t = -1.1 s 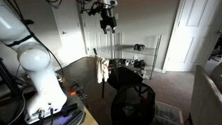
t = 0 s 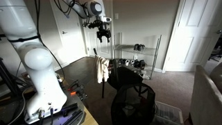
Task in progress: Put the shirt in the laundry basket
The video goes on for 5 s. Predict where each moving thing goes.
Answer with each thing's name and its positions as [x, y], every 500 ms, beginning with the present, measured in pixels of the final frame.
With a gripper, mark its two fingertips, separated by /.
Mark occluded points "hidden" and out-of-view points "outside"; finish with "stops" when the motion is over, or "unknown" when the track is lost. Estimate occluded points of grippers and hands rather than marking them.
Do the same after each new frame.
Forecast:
cream shirt: [103, 69] [103, 69] [103, 69] [103, 69] [103, 69] [103, 70] [103, 70] [103, 70] [102, 66] [101, 59] [104, 50]
black robot gripper: [101, 42]/[109, 42] [105, 47]/[112, 48] [103, 48]/[110, 50] [99, 50]/[106, 53] [98, 55]/[105, 57] [97, 59]/[104, 61] [98, 60]/[102, 61] [99, 58]/[101, 59] [99, 54]/[100, 55] [99, 47]/[100, 47] [101, 37]/[102, 38]

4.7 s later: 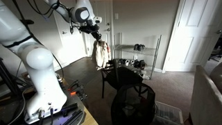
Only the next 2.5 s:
cream shirt: [101, 54] [106, 48] [109, 48] [114, 47] [121, 47] [128, 49]
black robot gripper: [99, 42]/[100, 42] [102, 35]/[103, 35] [105, 34]/[106, 34] [110, 33]/[111, 33] [118, 32]/[119, 32] [124, 33]/[126, 32]

